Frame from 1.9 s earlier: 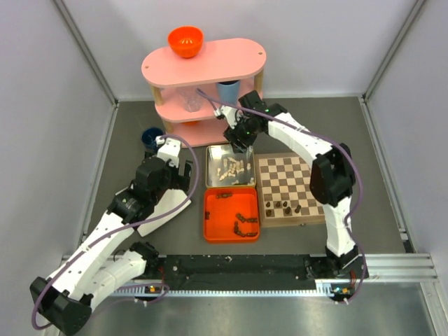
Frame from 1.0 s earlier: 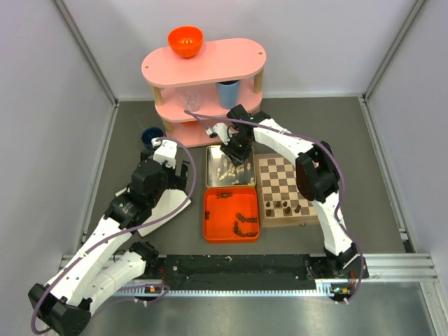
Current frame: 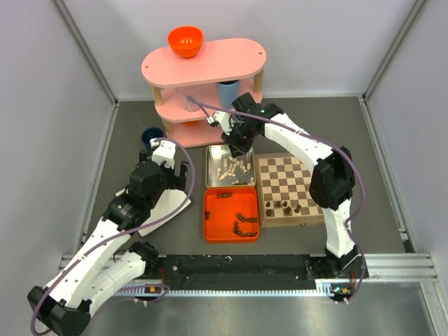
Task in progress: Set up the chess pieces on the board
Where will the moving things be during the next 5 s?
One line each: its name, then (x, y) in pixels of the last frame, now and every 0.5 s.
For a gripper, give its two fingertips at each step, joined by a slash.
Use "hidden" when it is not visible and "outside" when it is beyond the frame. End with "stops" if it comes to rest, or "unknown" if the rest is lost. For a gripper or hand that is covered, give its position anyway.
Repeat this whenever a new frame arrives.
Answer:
light wooden chess piece: (237, 158) hidden (285, 155) (286, 157) stops
robot's left gripper: (159, 163)/(184, 170) (159, 163)/(184, 170) (159, 163)/(185, 171) (160, 163)/(185, 171) (160, 163)/(185, 171) (160, 164)/(185, 171) (161, 164)/(186, 171) (186, 164)/(208, 172) (217, 163)/(236, 164) (216, 157)/(227, 155) (220, 157)/(229, 155)
robot's right gripper: (233, 156)/(234, 155) (260, 154)/(261, 153) (284, 148)/(285, 147) (285, 153)/(286, 152) (286, 156)/(287, 155) (286, 157)/(289, 155) (282, 161)/(293, 152) (293, 150)/(310, 137) (296, 162)/(309, 151) stops

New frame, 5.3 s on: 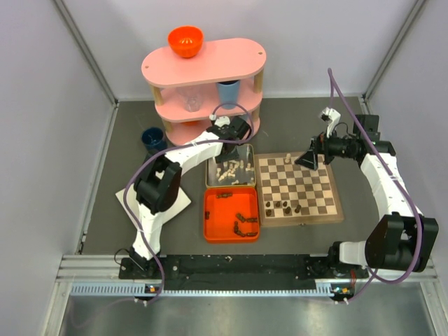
robot's left gripper: (220, 160)/(228, 158) (222, 160)/(227, 159) (222, 160)/(227, 158) (222, 162)/(226, 161) (222, 161)/(225, 161) (219, 162)/(223, 161) (221, 164)/(225, 165) (225, 164)/(229, 165) (232, 164)/(236, 165) (252, 157)/(255, 159) (269, 154)/(272, 155)

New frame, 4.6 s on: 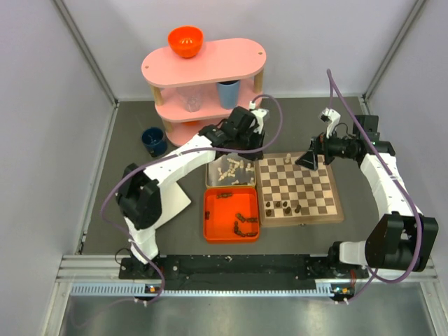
robot's left gripper: (259, 156)/(262, 157) (270, 153)/(274, 154) (266, 150)/(270, 151) (267, 153)/(270, 154) (268, 155)/(271, 155) (268, 157)/(272, 158) (269, 158)/(273, 159) (268, 158)/(274, 159) (267, 159)/(278, 161) (265, 147)/(278, 150) (242, 142)/(261, 149)

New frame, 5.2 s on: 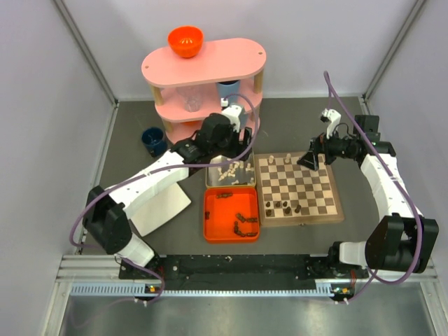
robot's left gripper: (232, 143)/(251, 149) (219, 151)/(236, 153) (223, 161)/(233, 158) (226, 164)/(234, 160) (227, 161)/(232, 158) (228, 160)/(233, 157) (230, 159)/(232, 158) (230, 153)/(232, 152) (230, 159)/(232, 159) (233, 155)/(235, 156) (234, 157)/(236, 157)
robot's right gripper: (298, 161)/(312, 150) (297, 164)/(310, 152) (297, 164)/(310, 152) (297, 164)/(310, 152) (297, 164)/(310, 152) (297, 164)/(310, 152) (297, 164)/(310, 152) (295, 164)/(307, 152) (266, 181)/(269, 167) (238, 174)/(242, 169) (231, 169)/(231, 169)

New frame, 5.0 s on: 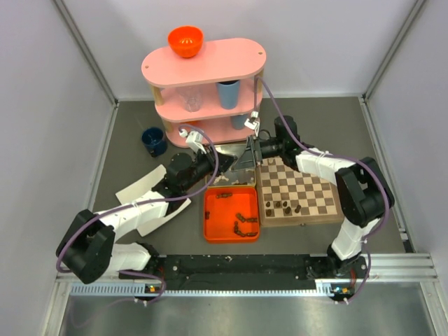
light wooden chess piece: (237, 162) (239, 165) (242, 171) (244, 177) (246, 181) (247, 181) (245, 180) hidden hidden hidden hidden
robot's left gripper: (234, 157)/(236, 157) (227, 155)/(239, 158) (236, 174)/(243, 176) (239, 181)/(245, 181) (244, 179)/(248, 179) (245, 179)/(247, 179) (241, 178)/(243, 178) (242, 169)/(244, 170) (281, 152)/(284, 153) (297, 155)/(299, 156) (300, 151)/(303, 152)
robot's right gripper: (231, 169)/(231, 169) (236, 178)/(236, 177) (241, 183)/(241, 181) (244, 185)/(243, 183) (244, 187)/(243, 185) (244, 187)/(244, 185) (248, 199)/(246, 179) (274, 179)/(277, 158) (310, 145)/(325, 131) (327, 133)/(348, 127) (327, 132)/(348, 127)

